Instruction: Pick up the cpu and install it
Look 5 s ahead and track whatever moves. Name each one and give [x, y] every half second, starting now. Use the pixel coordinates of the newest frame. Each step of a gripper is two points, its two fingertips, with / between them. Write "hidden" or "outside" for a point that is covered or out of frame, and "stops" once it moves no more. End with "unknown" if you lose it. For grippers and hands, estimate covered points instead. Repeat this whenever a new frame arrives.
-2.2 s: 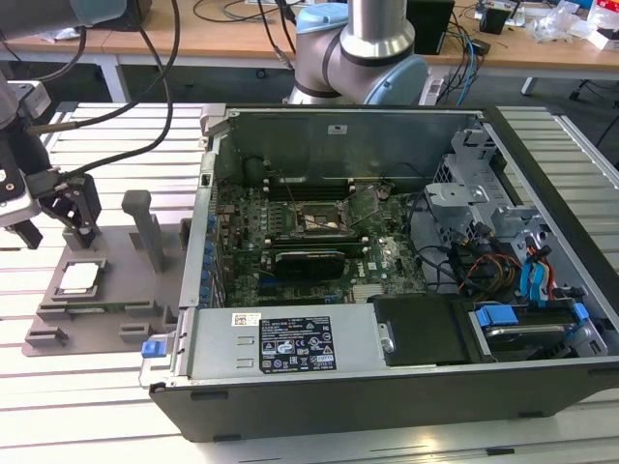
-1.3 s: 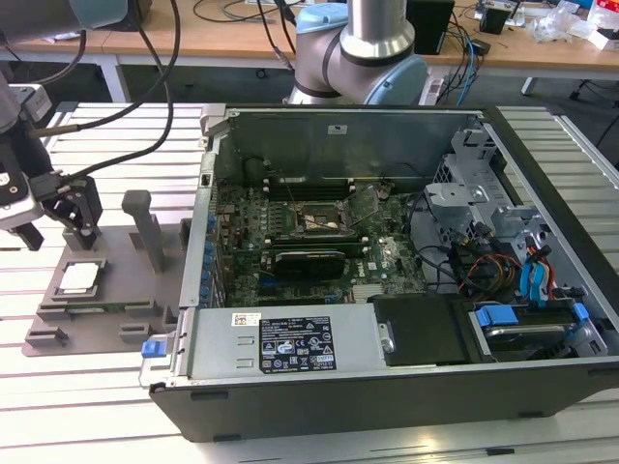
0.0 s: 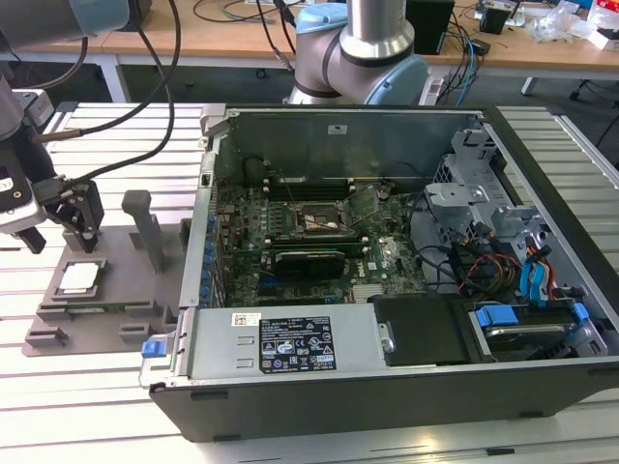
gripper: [93, 250]/[46, 251] [94, 252]/[47, 253] [95, 253]/[49, 254] [95, 255]/[49, 256] [97, 257]/[51, 257] [98, 259]/[52, 260] [99, 261]/[54, 262] [100, 262]/[55, 263] [101, 263]/[56, 264] [101, 265]/[57, 266] [103, 267]/[59, 268]

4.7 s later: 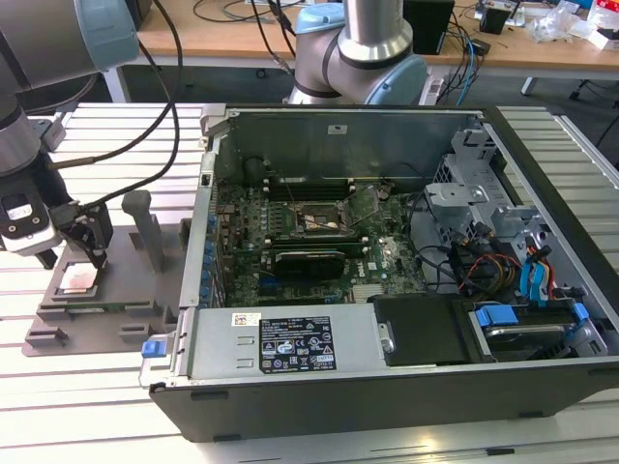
gripper: [102, 265]/[58, 266] [104, 270]/[61, 271] [104, 277]/[60, 278] [105, 278]/[61, 280] [106, 279]/[63, 282] [108, 279]/[64, 282] [108, 279]/[64, 282] [103, 280]/[59, 283] [104, 281]/[61, 284] [104, 281]/[61, 284] [100, 282]/[67, 285]

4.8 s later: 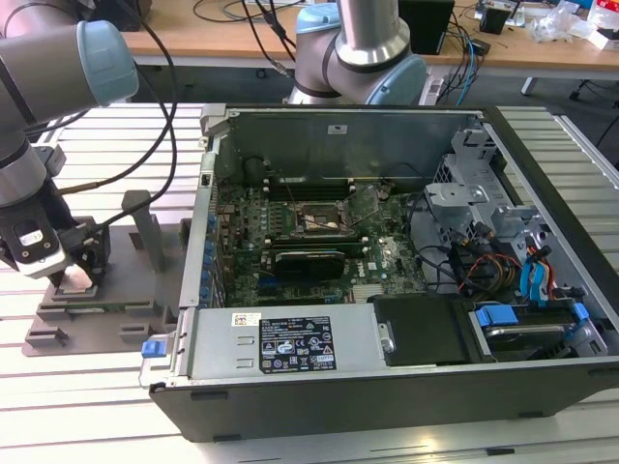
silver square CPU: [77, 277] [75, 275] [73, 271] [71, 268] [68, 265] [65, 262] [63, 259] [61, 257] [58, 254] [56, 252] [53, 248]
gripper: [100, 282]/[67, 285] [100, 282]/[67, 285] [97, 278]/[64, 280] [94, 274]/[60, 276] [91, 269]/[57, 271] [89, 266]/[55, 268] [88, 264]/[53, 266] [87, 263]/[52, 265] [85, 259]/[49, 261] [83, 256]/[47, 258] [81, 254]/[45, 256]

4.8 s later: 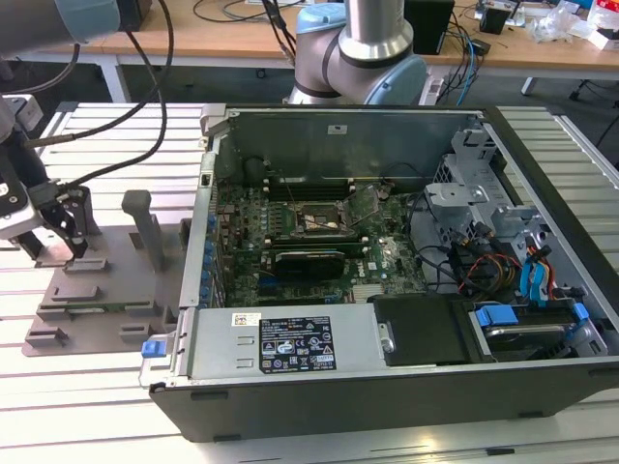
silver square CPU: [54, 250] [50, 246] [46, 241] [42, 236] [38, 231] [36, 227] [34, 224] [31, 222] [29, 219] [27, 217] [24, 213]
gripper: [82, 255]/[46, 257] [80, 252]/[44, 254] [78, 248]/[41, 251] [75, 245]/[38, 247] [73, 240]/[35, 243] [67, 231]/[28, 233] [65, 229]/[26, 231] [63, 225]/[23, 227] [61, 222]/[21, 225] [60, 220]/[19, 223] [58, 217]/[17, 220]

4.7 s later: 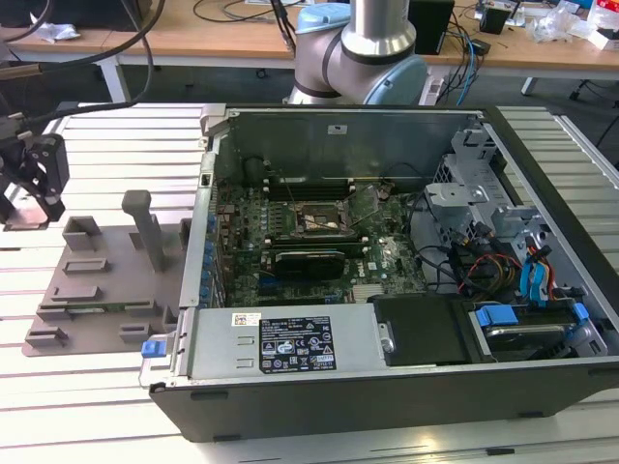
silver square CPU: [26, 216] [23, 211] [20, 207] [17, 202] [14, 198] [11, 194] [8, 189] [5, 185] [2, 181] [1, 174] [1, 168]
gripper: [59, 219]/[18, 222] [56, 215]/[15, 217] [53, 210]/[11, 212] [51, 207]/[9, 209] [48, 203]/[6, 205] [46, 200]/[3, 202] [44, 196]/[1, 198] [42, 193]/outside [39, 188]/outside [34, 181]/outside [32, 172]/outside

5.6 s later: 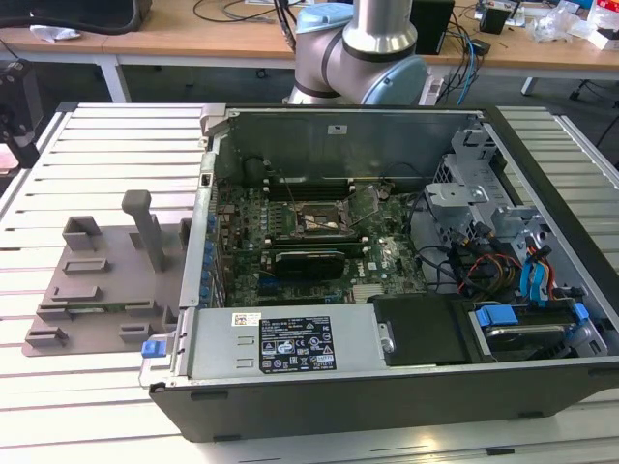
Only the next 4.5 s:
silver square CPU: [0, 160] [0, 160] [9, 160] [23, 161] [43, 161] [57, 162] [69, 162] [81, 163] [92, 163] [102, 163]
gripper: [32, 167]/outside [33, 167]/outside [44, 167]/outside [60, 168]/[15, 170] [74, 168]/[29, 170] [87, 169]/[43, 171] [100, 170]/[55, 172] [113, 170]/[69, 172] [124, 170]/[80, 172] [134, 171]/[90, 172]

